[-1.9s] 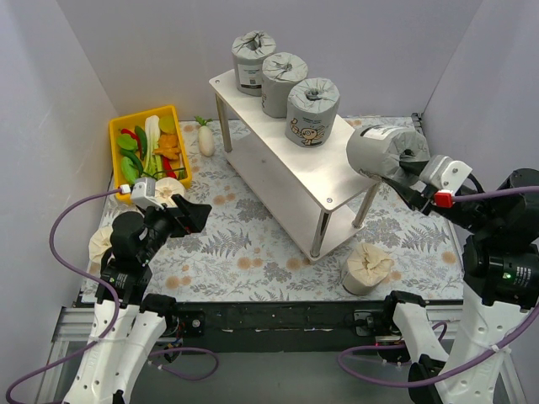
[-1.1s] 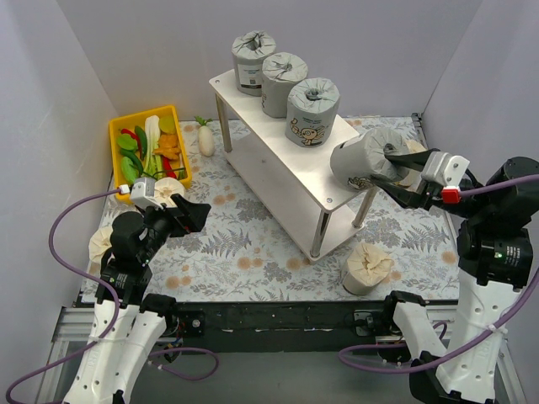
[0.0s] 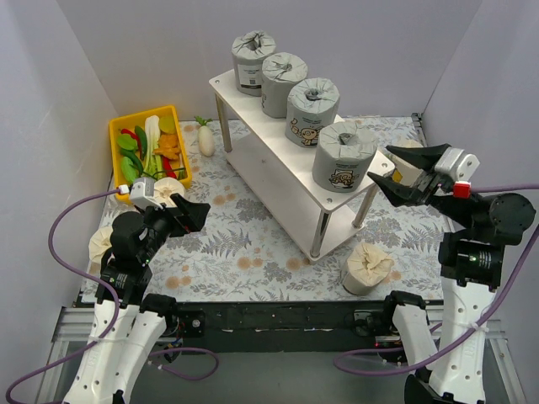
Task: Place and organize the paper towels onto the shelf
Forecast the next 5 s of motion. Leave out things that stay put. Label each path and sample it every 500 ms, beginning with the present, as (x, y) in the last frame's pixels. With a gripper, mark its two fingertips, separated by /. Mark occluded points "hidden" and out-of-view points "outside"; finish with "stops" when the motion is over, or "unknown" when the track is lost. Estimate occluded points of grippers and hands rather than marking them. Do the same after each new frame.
robot's left gripper: (184, 208)/(209, 204) (189, 208)/(212, 206) (214, 174)/(227, 176) (273, 169)/(287, 174) (313, 169)/(330, 178) (313, 160)/(334, 169) (269, 158)/(296, 166) (197, 180)/(231, 171) (154, 193)/(184, 178) (168, 190)/(195, 183) (166, 192)/(191, 186)
robot's right gripper: (369, 169)/(386, 146) (374, 162)/(387, 152) (379, 157)/(388, 155) (370, 172)/(376, 168) (370, 173)/(375, 170) (370, 172)/(375, 170) (375, 160)/(381, 160) (395, 163)/(405, 165) (397, 167)/(409, 169) (394, 171)/(407, 171) (392, 172)/(406, 171)

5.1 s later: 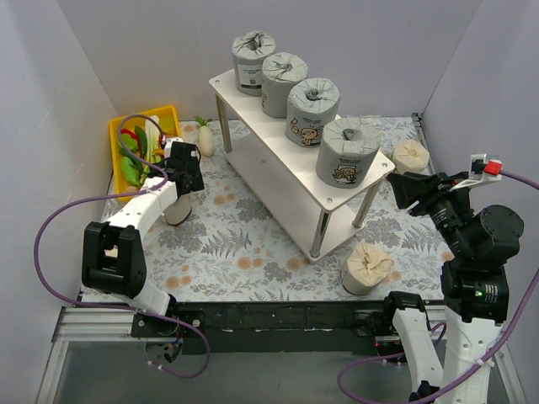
beige wrapped paper roll: (171, 201) (173, 203) (218, 202) (234, 194) (246, 190) (250, 190) (245, 198) (236, 211) stops
robot's left gripper: (164, 192)/(190, 186) (167, 198)/(185, 194) (214, 196)/(227, 198) (231, 194)/(241, 202) (248, 189)/(255, 200) (255, 182)/(262, 199) (247, 159)/(263, 179) (212, 188)/(236, 186) (213, 211)/(229, 200) (211, 218)/(225, 204) (216, 220)/(227, 206)
robot's right gripper: (392, 172)/(405, 171) (393, 171)/(407, 171) (398, 170)/(414, 169) (402, 170)/(419, 169) (407, 170)/(425, 170) (410, 170)/(429, 170) (409, 172)/(428, 171) (409, 173)/(428, 172) (407, 175)/(426, 174) stops

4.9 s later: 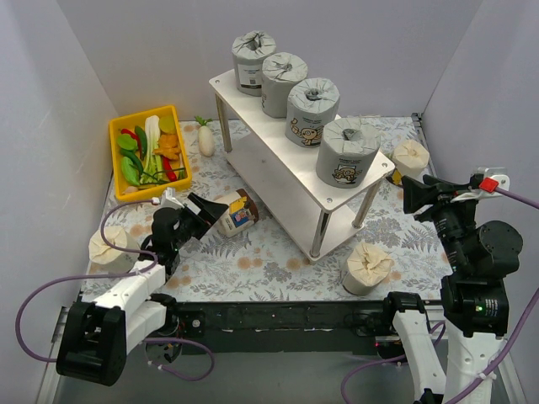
beige wrapped paper roll: (235, 213) (236, 212) (237, 212) (233, 195) (247, 171) (255, 167) (267, 165) (268, 164) (269, 161) (265, 149) (260, 142)
robot's left gripper: (215, 219)/(227, 205) (220, 217)/(230, 204) (223, 212)/(227, 207) (220, 199)/(226, 195) (235, 163)/(243, 165) (249, 166)/(257, 171) (238, 144)/(261, 155) (249, 174)/(269, 180) (270, 181)/(287, 187) (261, 162)/(281, 163) (244, 158)/(265, 156)

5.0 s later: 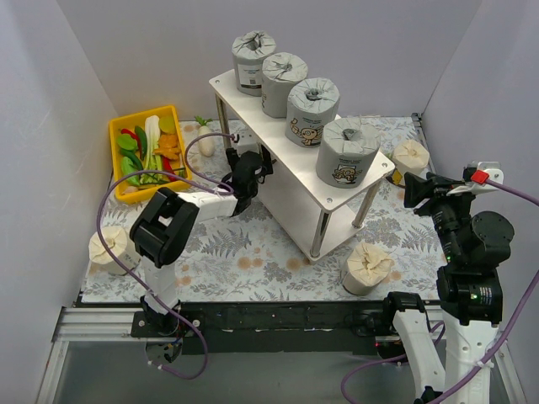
beige wrapped paper roll: (114, 249) (114, 249) (114, 249) (114, 249) (114, 249) (114, 243) (114, 242) (115, 241) (120, 240) (161, 229) (221, 213)
robot's left gripper: (242, 158)/(263, 156) (229, 155)/(252, 149) (153, 187)/(173, 163) (104, 244)/(115, 217) (104, 250)/(116, 225) (104, 242)/(118, 217) (103, 232)/(118, 206) (108, 239)/(121, 216) (110, 239)/(118, 224) (147, 219)/(157, 211) (227, 204)/(239, 206)
robot's right gripper: (408, 171)/(428, 172) (408, 172)/(428, 172) (407, 172)/(427, 172) (400, 172)/(418, 170) stops

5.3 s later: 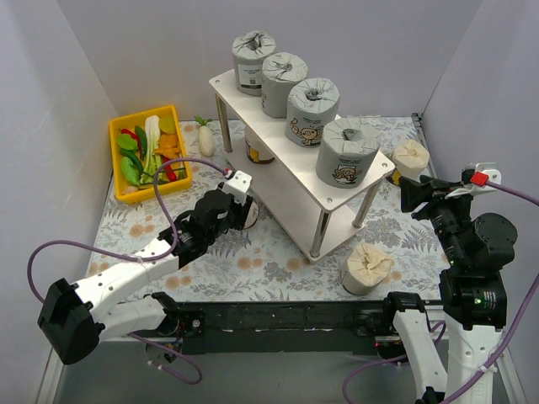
beige wrapped paper roll: (237, 208) (254, 195) (264, 188) (266, 186) (269, 181) (273, 175) (279, 170) stops
robot's left gripper: (236, 201)/(247, 207) (261, 192)/(269, 202) (265, 171)/(284, 191) (246, 182)/(266, 191) (249, 199)/(268, 203) (257, 186)/(276, 191) (265, 177)/(285, 183) (265, 172)/(287, 178) (252, 172)/(278, 180) (239, 197)/(266, 206) (254, 225)/(275, 232)
robot's right gripper: (402, 176)/(421, 175) (408, 176)/(427, 175) (411, 175)/(430, 175) (411, 176)/(430, 175) (410, 176)/(429, 175) (411, 175)/(430, 175) (411, 175)/(430, 175) (420, 177)/(438, 181) (393, 235)/(407, 243) (379, 249)/(391, 257) (372, 258)/(389, 266)

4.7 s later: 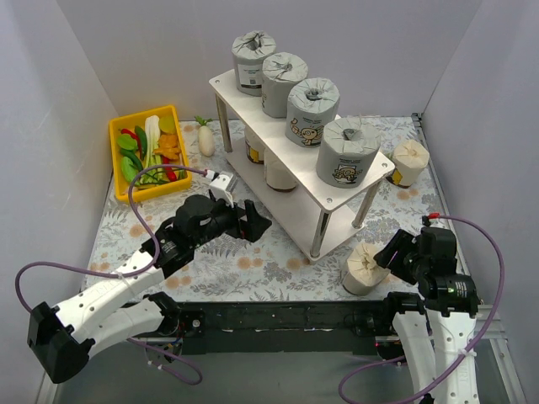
beige wrapped paper roll: (366, 268) (364, 268) (356, 268) (345, 274) (337, 275) (336, 275) (336, 275) (336, 275) (330, 276) (293, 262) (285, 222)
robot's left gripper: (246, 212)/(271, 221) (251, 232)/(272, 237) (244, 236)/(266, 237) (252, 245)/(272, 246) (265, 262)/(286, 262) (291, 275)/(318, 273) (303, 273)/(330, 269) (307, 275)/(333, 271) (311, 275)/(325, 274) (269, 256)/(283, 253) (248, 216)/(260, 212)
robot's right gripper: (376, 256)/(392, 265) (370, 262)/(385, 268) (367, 263)/(376, 267) (357, 269)/(364, 272) (351, 269)/(361, 274) (368, 250)/(382, 256) (382, 250)/(397, 255) (387, 252)/(404, 257) stops

